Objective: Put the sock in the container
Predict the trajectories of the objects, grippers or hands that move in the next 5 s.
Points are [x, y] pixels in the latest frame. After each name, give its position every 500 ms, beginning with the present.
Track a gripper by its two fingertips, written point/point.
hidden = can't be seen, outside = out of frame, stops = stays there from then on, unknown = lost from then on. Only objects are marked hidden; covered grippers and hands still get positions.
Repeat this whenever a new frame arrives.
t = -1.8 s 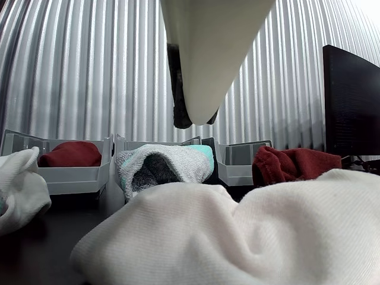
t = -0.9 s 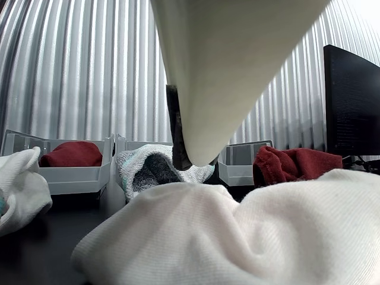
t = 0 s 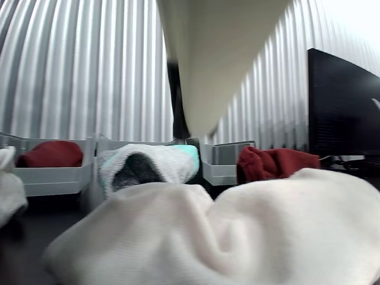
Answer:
dark red sock: [277, 169] [227, 167] [215, 167] [204, 167] [192, 167] [189, 167] [186, 167] [186, 167] [188, 168] stops
white robot gripper: [198, 137]/[189, 139] [195, 62]/[191, 64] [194, 55]/[190, 56] [192, 47]/[190, 48] [191, 39]/[189, 41] [191, 72]/[190, 74] [190, 105]/[190, 106] [190, 136]/[190, 138] [190, 168]/[191, 166] [190, 186]/[191, 182] [190, 188]/[191, 185]

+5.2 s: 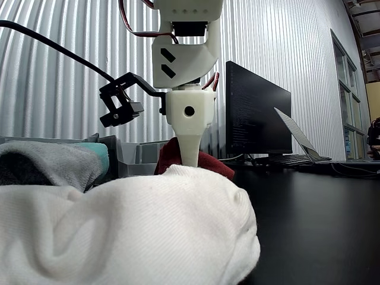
dark red sock: [190, 166] [191, 132] [190, 41] [190, 1] [191, 14] [190, 67] [190, 85] [190, 114] [189, 134] [189, 141] [189, 141]
white robot gripper: [190, 187]/[191, 185] [190, 145]/[191, 144] [191, 44]/[191, 42] outside [189, 23]/[190, 24] [189, 75]/[190, 75] [190, 91]/[190, 91] [190, 119]/[190, 119] [189, 141]/[190, 140] [189, 149]/[190, 148] [189, 150]/[190, 148]

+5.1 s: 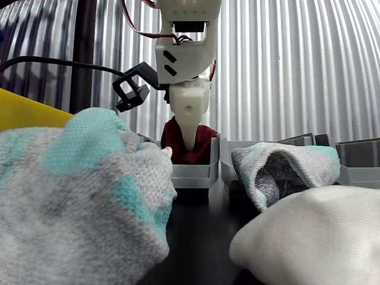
dark red sock: [189, 141] [186, 139] [182, 138] [180, 139] [180, 139] [180, 139] [176, 139] [154, 139] [132, 138] [118, 138] [118, 138]
white robot gripper: [189, 150]/[190, 148] [190, 142]/[191, 141] [190, 114]/[190, 115] outside outside outside outside outside outside [191, 109]/[189, 110] [191, 114]/[189, 114]

